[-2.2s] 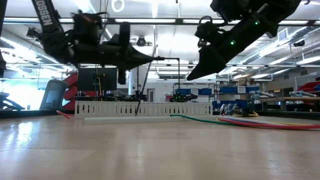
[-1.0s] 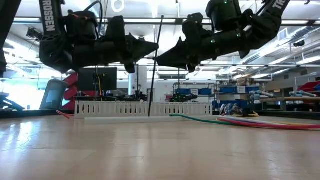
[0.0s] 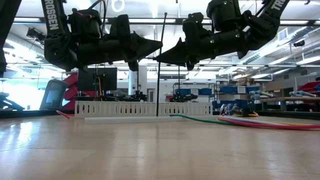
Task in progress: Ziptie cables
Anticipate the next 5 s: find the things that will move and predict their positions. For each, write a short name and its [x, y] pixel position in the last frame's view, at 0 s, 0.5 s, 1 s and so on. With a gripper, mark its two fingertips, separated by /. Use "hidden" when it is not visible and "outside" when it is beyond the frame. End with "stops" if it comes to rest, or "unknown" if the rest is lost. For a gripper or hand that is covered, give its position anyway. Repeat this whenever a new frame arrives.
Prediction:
black zip tie: [159, 65] [160, 66] [161, 70] [163, 76] [164, 80] [165, 80] [165, 81] [164, 82] [163, 86] [167, 86] [172, 85]
robot's left gripper: [163, 44]/[163, 44] [167, 43]/[167, 42] [170, 44]/[170, 40] [170, 44]/[169, 39] [173, 46]/[173, 42] [173, 46]/[172, 44] [174, 44]/[174, 43] [170, 45]/[170, 45] [169, 52]/[169, 52] [169, 52]/[169, 52] [175, 44]/[175, 44]
robot's right gripper: [158, 58]/[158, 58] [158, 62]/[158, 62] [159, 63]/[159, 63] [161, 69]/[161, 69] [162, 72]/[162, 72] [162, 73]/[162, 73] [163, 77]/[163, 77] [171, 82]/[171, 83] [173, 69]/[172, 68] [171, 65]/[170, 62] [170, 61]/[169, 58]

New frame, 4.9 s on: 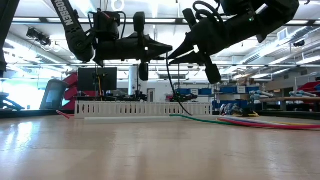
black zip tie: [171, 85] [174, 84] [173, 86] [170, 89] [169, 88] [168, 88] [165, 86] [162, 84] [172, 83] [175, 82] [175, 81]
robot's left gripper: [173, 47]/[173, 47] [181, 43]/[181, 43] [180, 52]/[180, 52] [178, 58]/[178, 58] [178, 57]/[178, 57] [179, 57]/[179, 57] [180, 53]/[180, 53] [182, 46]/[182, 46] [182, 45]/[182, 45] [182, 41]/[182, 41] [182, 37]/[182, 37]

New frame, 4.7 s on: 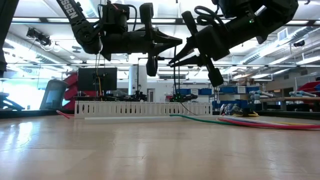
black zip tie: [175, 82] [175, 81] [174, 80] [173, 79] [171, 79] [172, 74] [177, 59] [183, 45] [182, 39] [174, 37] [171, 46]
robot's left gripper: [182, 41]/[182, 41] [182, 38]/[182, 38] [179, 41]/[179, 41] [179, 39]/[179, 39] [179, 43]/[179, 43] [181, 44]/[181, 44] [184, 37]/[184, 37] [186, 31]/[186, 30] [186, 31]/[186, 31] [184, 34]/[184, 34] [185, 41]/[185, 41]
robot's right gripper: [171, 65]/[170, 63] [167, 58]/[166, 57] [166, 51]/[166, 49] [171, 55]/[171, 53] [174, 54]/[172, 49] [171, 55]/[168, 48] [168, 54]/[167, 51] [166, 51]/[165, 49] [165, 47]/[165, 47] [162, 42]/[162, 42] [166, 48]/[166, 47]

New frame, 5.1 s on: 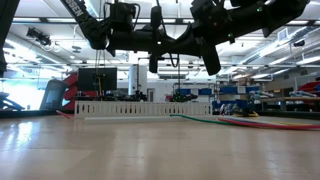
black zip tie: [171, 49] [175, 48] [172, 71] [177, 73] [178, 66] [180, 59] [182, 52] [180, 57] [179, 60] stops
robot's left gripper: [184, 45]/[184, 44] [184, 47]/[184, 47] [185, 40]/[185, 40] [186, 38]/[186, 38] [183, 41]/[183, 41] [180, 45]/[180, 45] [177, 52]/[177, 52] [182, 47]/[182, 47] [187, 42]/[187, 42] [190, 42]/[190, 42] [190, 45]/[190, 45]
robot's right gripper: [168, 50]/[168, 48] [168, 56]/[167, 52] [173, 68]/[170, 62] [172, 68]/[169, 63] [172, 61]/[169, 56] [172, 60]/[171, 59] [172, 59]/[172, 59] [170, 66]/[170, 66] [165, 55]/[165, 55] [170, 52]/[170, 52] [172, 50]/[172, 50]

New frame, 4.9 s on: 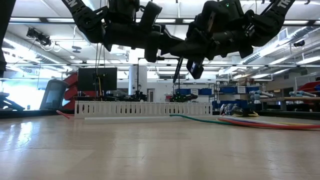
robot's left gripper: [190, 45]/[190, 45] [192, 42]/[192, 42] [192, 41]/[192, 42] [192, 40]/[192, 40] [192, 39]/[192, 39] [192, 40]/[192, 40] [193, 39]/[193, 39] [192, 40]/[192, 41] [192, 43]/[192, 43] stops
robot's right gripper: [172, 50]/[172, 50] [172, 51]/[172, 51] [172, 50]/[172, 50] [173, 47]/[173, 47] [175, 45]/[175, 45] stops

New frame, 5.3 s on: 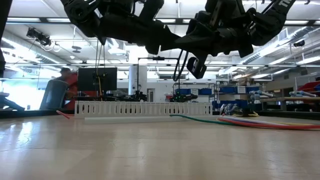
black zip tie: [183, 57] [183, 57] [183, 57] [182, 58] [164, 84] [155, 98] [156, 99] [158, 98] [158, 97] [158, 96] [158, 94]
robot's left gripper: [191, 43]/[191, 43] [193, 39]/[193, 39] [192, 41]/[192, 41] [192, 43]/[192, 43] [184, 59]/[184, 59] [174, 65]/[174, 65] [172, 66]/[172, 66] [172, 65]/[172, 64] [169, 69]/[169, 69] [170, 61]/[170, 61] [168, 61]/[168, 60]
robot's right gripper: [175, 44]/[175, 44] [175, 45]/[175, 45] [175, 41]/[175, 41] [175, 40]/[173, 46] [179, 52]/[176, 62] [182, 75]/[180, 79] [169, 90]/[167, 86] [151, 96]/[149, 90] [160, 101]/[157, 96] [162, 106]/[160, 100] [170, 100]/[168, 95]

